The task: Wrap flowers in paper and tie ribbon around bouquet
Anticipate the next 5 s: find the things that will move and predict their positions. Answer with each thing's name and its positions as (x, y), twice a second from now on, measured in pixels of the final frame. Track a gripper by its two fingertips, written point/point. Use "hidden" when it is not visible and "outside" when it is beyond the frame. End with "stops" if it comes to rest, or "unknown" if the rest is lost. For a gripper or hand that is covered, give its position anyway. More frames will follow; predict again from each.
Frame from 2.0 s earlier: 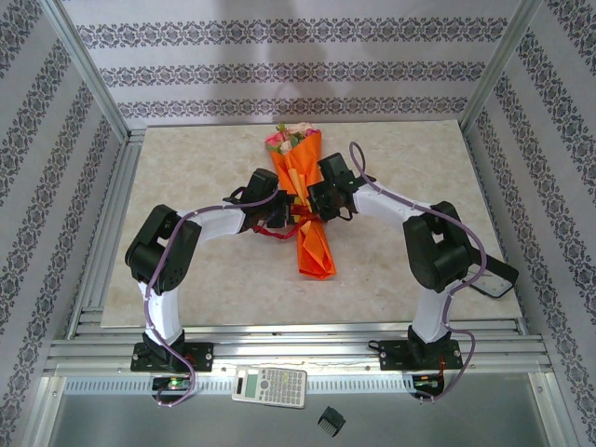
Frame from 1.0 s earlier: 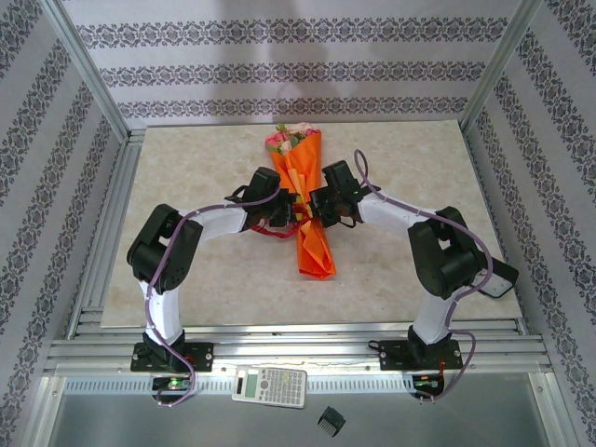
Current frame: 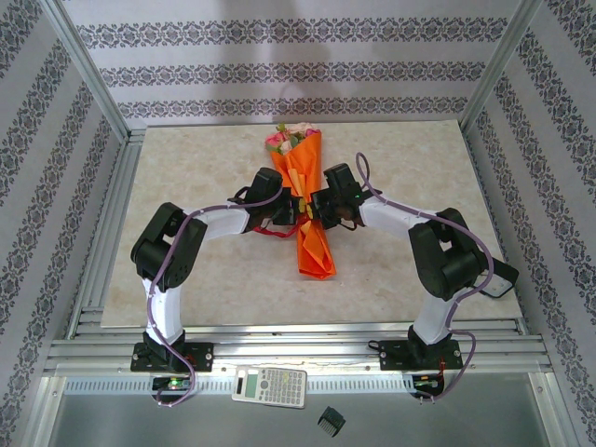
red ribbon: (292, 221) (293, 221) (294, 221) (297, 219) (301, 217) stops
robot's right gripper: (309, 211)/(309, 211) (308, 210)/(308, 210) (309, 213)/(309, 213) (310, 213)/(310, 214) (312, 209)/(312, 215) (312, 186)/(313, 194) (309, 195)/(310, 205) (309, 200)/(311, 211) (309, 202)/(310, 210) stops

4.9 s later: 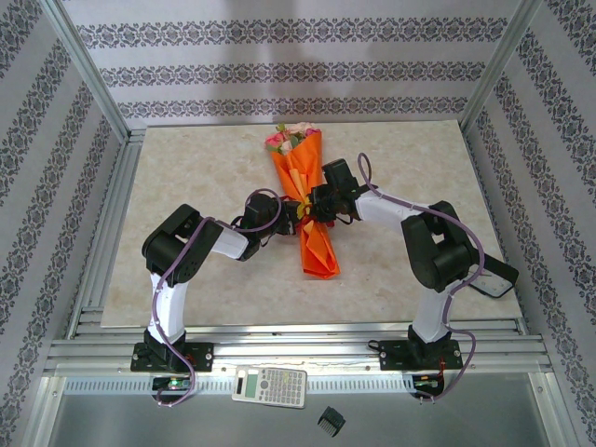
robot's left gripper: (303, 205)/(303, 205) (302, 206)/(302, 205) (302, 208)/(301, 201) (294, 216)/(294, 203) (285, 218)/(285, 202) (284, 217)/(282, 193) (285, 216)/(284, 198) (285, 212)/(285, 211) (280, 213)/(280, 213) (275, 213)/(275, 213) (273, 219)/(273, 219)
robot's right gripper: (307, 205)/(307, 209) (309, 208)/(309, 208) (314, 202)/(314, 202) (314, 200)/(314, 200) (314, 199)/(314, 199) (313, 198)/(313, 198) (313, 198)/(313, 198) (315, 196)/(315, 196) (323, 196)/(323, 196) (329, 195)/(329, 195) (343, 206)/(343, 206)

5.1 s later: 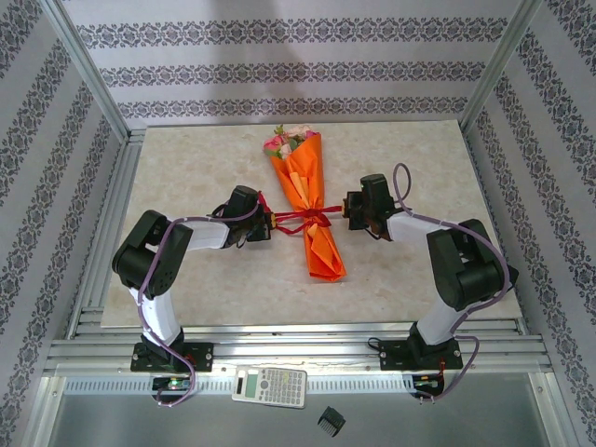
red ribbon: (301, 216) (301, 217) (302, 217) (302, 217) (301, 217) (296, 217) (288, 218) stops
robot's left gripper: (272, 220)/(272, 220) (272, 221)/(272, 221) (273, 221)/(273, 221) (271, 220)/(271, 220) (268, 217)/(268, 217) (257, 220)/(257, 220) (257, 218)/(256, 201) (236, 202)/(248, 175) (173, 227)/(200, 203) (149, 259)/(184, 252) (157, 228)/(188, 220)
robot's right gripper: (345, 206)/(345, 206) (354, 206)/(354, 207) (360, 207)/(360, 207) (362, 206)/(362, 206) (364, 208)/(364, 208) (383, 205)/(383, 205) (358, 197)/(358, 210) (356, 196)/(368, 220) (415, 206)/(446, 226) (400, 238)/(434, 245) (392, 206)/(423, 209)

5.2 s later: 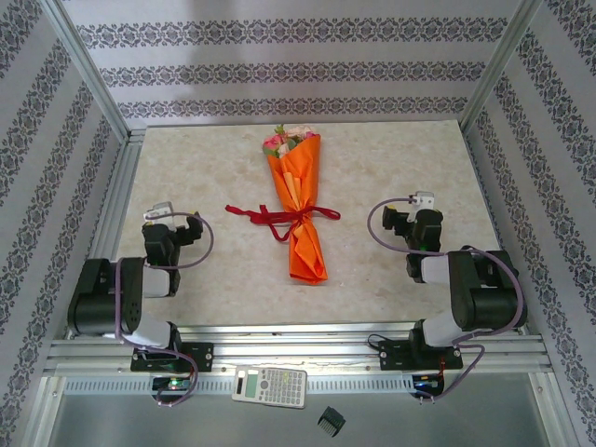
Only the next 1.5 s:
robot's left gripper: (159, 219)/(190, 213) (173, 205)/(204, 203) stops

